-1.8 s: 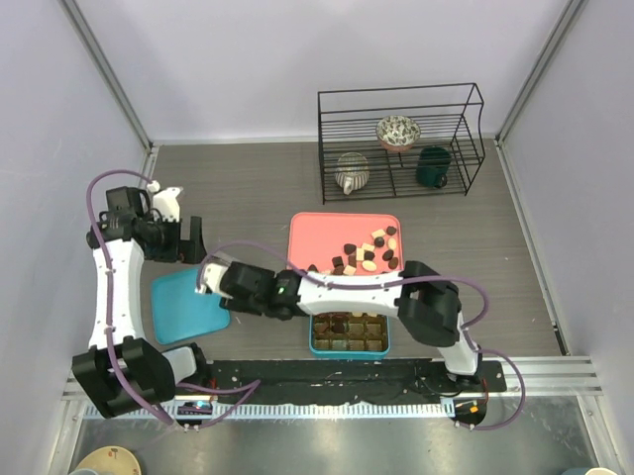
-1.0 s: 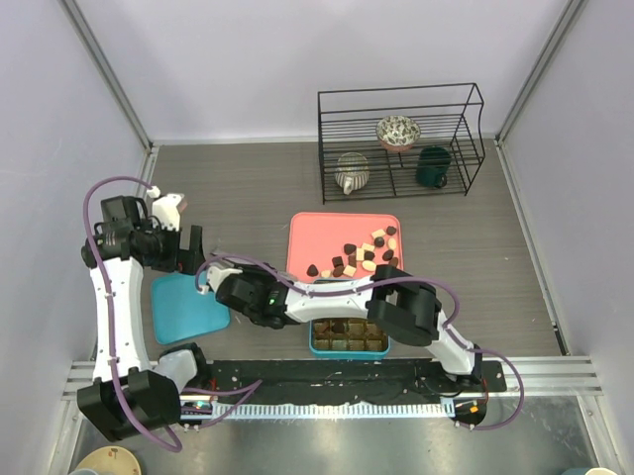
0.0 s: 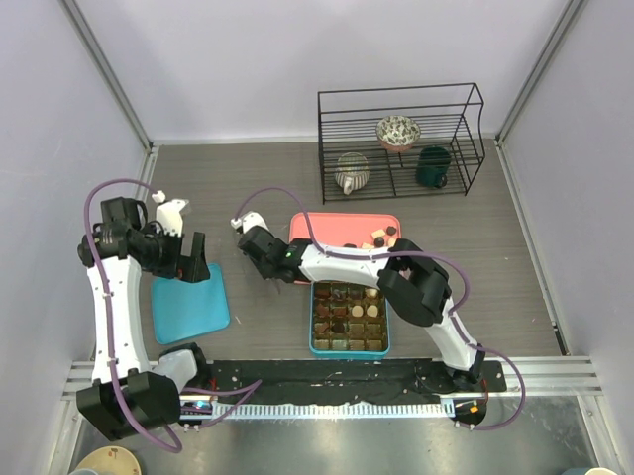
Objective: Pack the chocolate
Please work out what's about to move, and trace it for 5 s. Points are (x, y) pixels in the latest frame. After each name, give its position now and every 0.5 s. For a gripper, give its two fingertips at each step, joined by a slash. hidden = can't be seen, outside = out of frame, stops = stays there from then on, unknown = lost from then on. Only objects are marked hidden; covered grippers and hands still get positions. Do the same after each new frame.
metal tongs: (259, 265) (262, 264) (264, 263) (263, 262) (263, 262) (263, 262) (265, 265) (258, 233) (264, 243) (280, 268) (290, 264)
robot's left gripper: (177, 268)/(209, 274) (186, 272)/(216, 283) (205, 254)/(234, 266) (227, 250)/(252, 261) (235, 269)/(258, 280) (241, 269)/(259, 280) (249, 277)/(251, 278) (239, 259)/(240, 260) (230, 231)/(231, 231) (266, 284)/(266, 285) (278, 283)/(278, 283)
robot's right gripper: (266, 265)/(266, 264) (270, 270)/(270, 270) (277, 268)/(278, 267) (273, 257)/(288, 254) (334, 207)/(344, 207) (346, 219)/(356, 219) (344, 218)/(354, 217) (335, 220)/(344, 219) (306, 241)/(327, 226) (328, 269)/(333, 228) (317, 267)/(318, 227)

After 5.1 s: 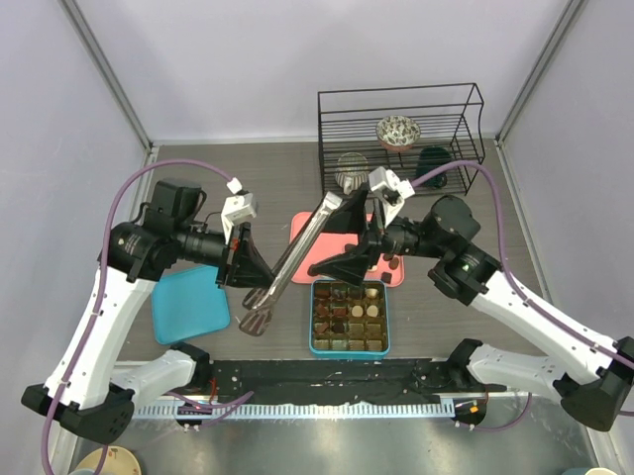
metal tongs: (290, 264) (290, 267) (290, 267) (287, 269) (284, 274) (281, 270) (280, 265) (299, 240) (333, 214) (348, 219) (354, 222)
robot's left gripper: (278, 283)/(278, 283) (278, 287)/(278, 288) (278, 288)/(278, 289) (275, 285)/(275, 286) (271, 287)/(271, 287) (268, 282)/(269, 283) (264, 272)/(267, 290) (216, 217)/(246, 250) (223, 221)/(252, 241) (219, 224)/(247, 241) (212, 230)/(241, 246)
robot's right gripper: (313, 266)/(314, 228) (303, 282)/(301, 241) (294, 284)/(293, 241) (287, 277)/(283, 238) (278, 280)/(275, 249) (268, 278)/(268, 255) (267, 269)/(269, 258) (288, 244)/(293, 236) (331, 200)/(339, 197) (344, 205)/(354, 203) (349, 214)/(358, 213)

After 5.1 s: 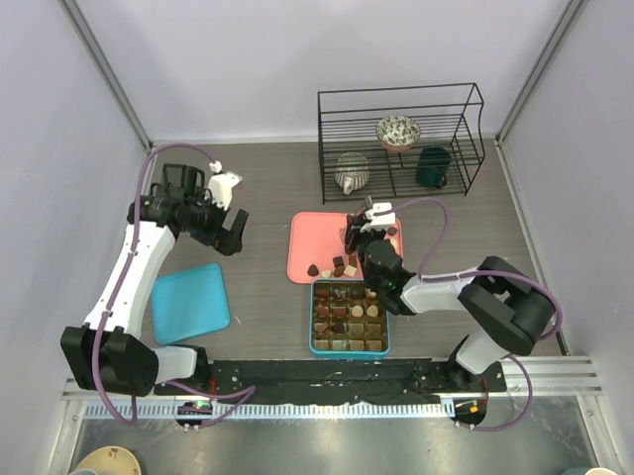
metal tongs: (355, 223) (354, 225) (358, 230) (359, 231) (357, 216) (354, 259) (354, 300) (354, 302) (362, 277) (377, 235) (381, 210)
dark heart-shaped chocolate: (350, 248) (350, 248) (350, 248) (350, 247) (336, 230) (335, 276) (340, 321) (340, 325) stops
robot's left gripper: (212, 231)/(241, 247) (213, 231)/(241, 248) (215, 233)/(242, 250) (215, 233)/(242, 250) (218, 234)/(245, 250) (217, 240)/(245, 254) (215, 244)/(243, 258) stops
robot's right gripper: (349, 215)/(358, 215) (348, 215)/(363, 214) (354, 222)/(369, 220) (354, 222)/(364, 221) (348, 206)/(359, 204) (335, 274)/(344, 268) (340, 295)/(349, 288) (336, 296)/(351, 286) (350, 274)/(362, 268) (376, 214)/(387, 212) (377, 192)/(387, 192)

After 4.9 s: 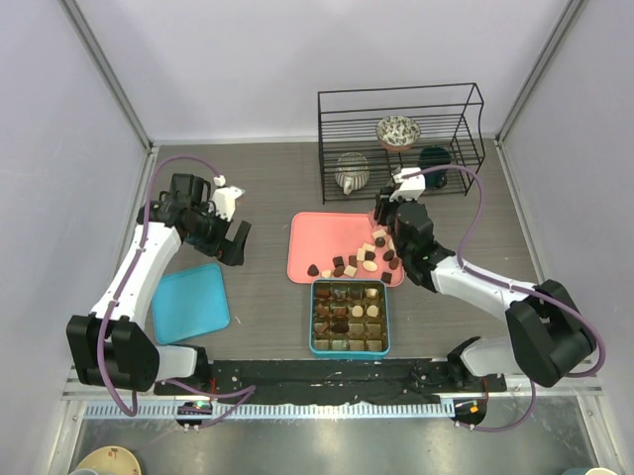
metal tongs: (381, 210) (379, 208) (380, 214) (383, 215) (382, 217) (383, 218) (380, 217) (374, 242) (369, 273) (367, 296) (367, 295)
white rectangular chocolate: (377, 234) (377, 234) (377, 234) (377, 234) (377, 234) (377, 234) (371, 233) (362, 259) (356, 291) (355, 319) (357, 328)
robot's right gripper: (378, 194)/(388, 193) (373, 192)/(388, 191) (376, 200)/(393, 199) (381, 202)/(398, 201) (380, 206)/(397, 206) (382, 208)/(391, 208) (377, 204)/(385, 204) (366, 211)/(374, 209) (360, 267)/(368, 263) (354, 290)/(362, 286) (352, 291)/(365, 284)

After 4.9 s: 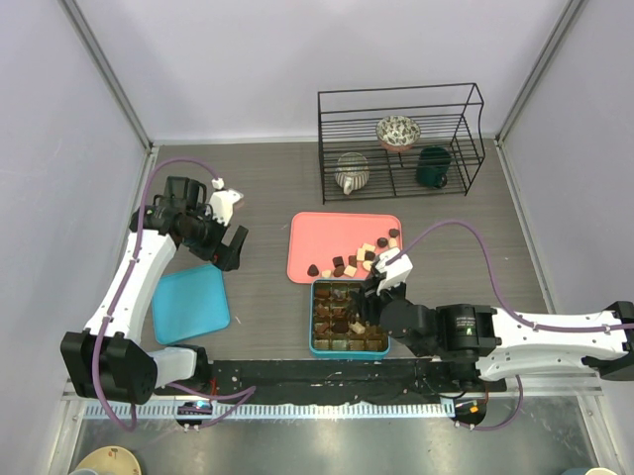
metal tongs: (367, 296) (370, 282) (377, 222) (375, 210) (380, 210) (384, 212) (387, 219) (389, 225) (389, 221) (384, 255) (383, 283)
dark round chocolate: (382, 241) (382, 241) hidden (382, 241) (382, 241) (383, 242) (384, 243) (384, 246) (382, 239) (374, 275) (374, 305)
robot's right gripper: (352, 291)/(365, 284) (360, 268)/(371, 264) (372, 211)/(381, 211) (372, 197)/(383, 197) (378, 193)/(395, 193) (384, 202)/(399, 202) (385, 209)/(399, 209) (388, 213)/(398, 213) (388, 207)/(396, 207) (377, 244)/(385, 242) (374, 274)/(382, 272)

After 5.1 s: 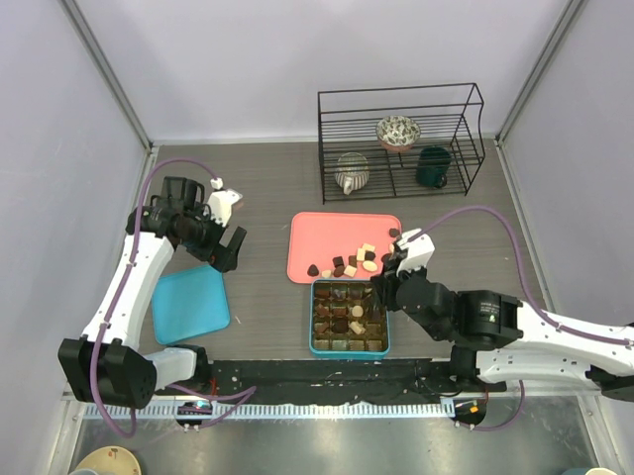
metal tongs: (383, 287) (382, 295) (382, 294) (384, 262) (387, 221) (387, 203) (393, 204) (398, 211) (398, 213) (396, 210) (395, 208)
dark round chocolate: (374, 310) (373, 318) (375, 325) stops
robot's right gripper: (374, 277)/(382, 275) (373, 285)/(385, 281) (372, 282)/(385, 278) (375, 277)/(387, 273) (385, 215)/(396, 214) (384, 189)/(396, 189) (391, 193)/(404, 193) (397, 199)/(410, 199) (398, 200)/(406, 201) (400, 192)/(407, 192) (393, 197)/(405, 197)

